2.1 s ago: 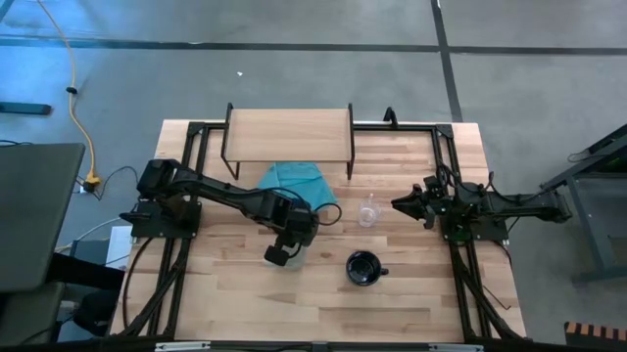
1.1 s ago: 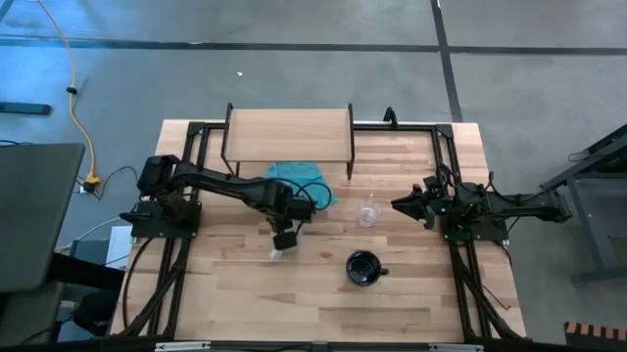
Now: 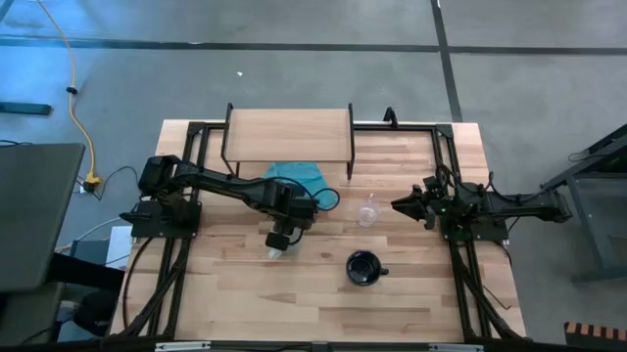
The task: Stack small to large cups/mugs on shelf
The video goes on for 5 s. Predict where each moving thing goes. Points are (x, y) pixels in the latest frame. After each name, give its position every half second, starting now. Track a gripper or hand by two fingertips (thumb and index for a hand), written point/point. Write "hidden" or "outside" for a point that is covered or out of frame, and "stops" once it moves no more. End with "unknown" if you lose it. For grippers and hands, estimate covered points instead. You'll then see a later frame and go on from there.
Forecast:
green and white mug: (285, 241) (285, 241) (286, 238) (286, 238) (287, 238) (286, 238) (283, 238) (275, 238) (264, 221) (267, 187) (265, 163)
robot's left gripper: (294, 219)/(292, 225) (293, 222)/(293, 222) (288, 215)/(288, 215) (288, 214)/(288, 216) (287, 213)/(287, 217) (284, 214)/(284, 217) (283, 217)/(283, 217) (276, 219)/(276, 219) (263, 204)/(263, 204) (266, 163)/(266, 163) (259, 144)/(259, 144)

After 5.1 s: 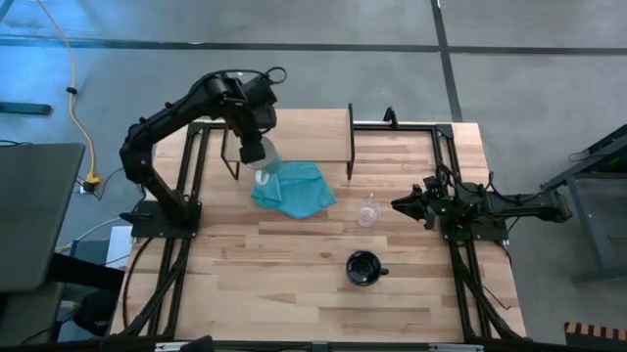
green and white mug: (264, 159) (262, 124) (259, 119) (259, 118) (261, 118) (257, 123) (248, 130) stops
robot's left gripper: (258, 140)/(258, 140) (251, 107)/(251, 107) (245, 98)/(245, 98) (249, 101)/(249, 101) (251, 102)/(251, 102) (251, 102)/(251, 102) (238, 116)/(238, 116) stops

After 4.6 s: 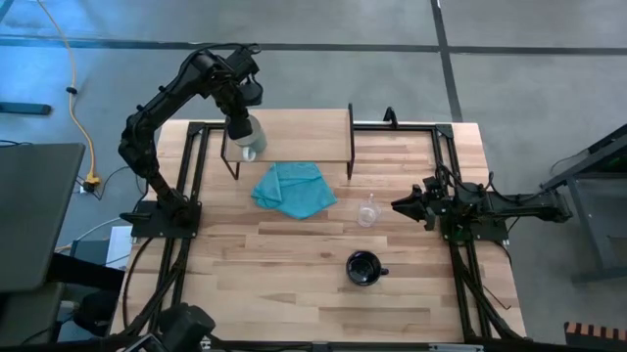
human hand: outside outside outside outside outside (143, 348)/(143, 331) (144, 347)/(148, 329) (144, 347)/(153, 326) (145, 346)/(159, 324) stops
robot's left gripper: (244, 120)/(244, 120) (240, 117)/(240, 117) (239, 116)/(239, 116) (238, 114)/(239, 117) (238, 114)/(238, 116) (243, 109)/(244, 111) stops

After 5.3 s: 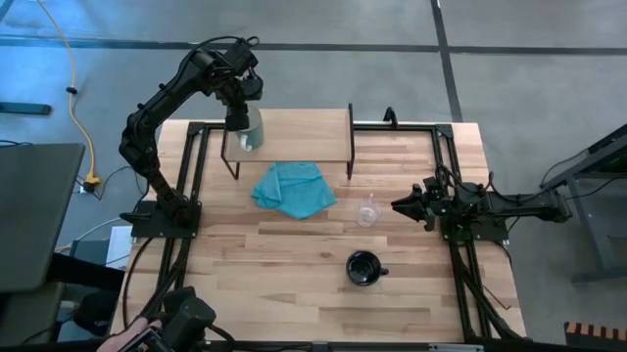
robot's left gripper: (243, 104)/(244, 111) (244, 99)/(246, 107) (244, 99)/(245, 106) (243, 100)/(245, 107) (248, 101)/(251, 108) (242, 80)/(245, 87) (220, 77)/(223, 84) (183, 134)/(177, 144) (176, 150)/(168, 159) (184, 137)/(178, 147) (210, 167)/(204, 174)
robot's right gripper: (393, 208)/(391, 204) (393, 208)/(391, 205) (392, 208)/(391, 205) (393, 208)/(391, 205) (393, 208)/(391, 205) (393, 208)/(391, 205) (393, 207)/(391, 205) (396, 191)/(395, 188) stops

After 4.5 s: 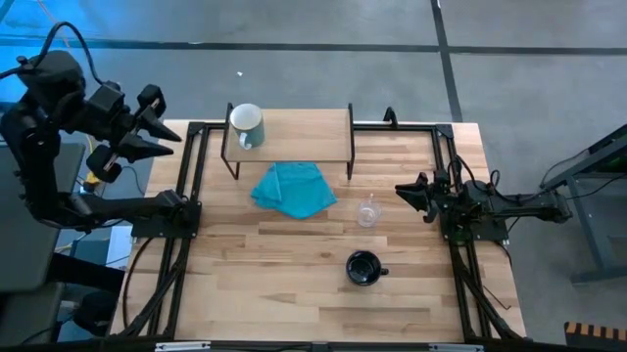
robot's left gripper: (184, 137)/(178, 147) (210, 167)/(204, 174) (214, 181)/(209, 187) (215, 178)/(212, 184) (210, 157)/(211, 163) (192, 132)/(198, 136) (200, 132)/(206, 135) (214, 135)/(219, 138) (249, 157)/(250, 158) (263, 196)/(263, 197) (258, 214)/(258, 215)
robot's right gripper: (396, 191)/(395, 188) (396, 195)/(395, 191) (396, 197)/(395, 193) (394, 206)/(392, 203) (393, 207)/(391, 204) (392, 203)/(392, 199) stops

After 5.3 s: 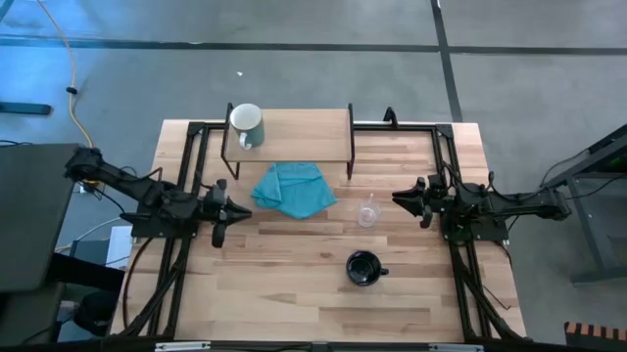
robot's right gripper: (392, 199)/(392, 195) (392, 199)/(392, 195) (392, 199)/(392, 195) (394, 208)/(392, 204) (394, 220)/(392, 216) (388, 239)/(386, 234) (377, 247)/(376, 242) (388, 264)/(386, 259) (389, 267)/(390, 263) (384, 265)/(387, 263) (385, 271)/(389, 269)

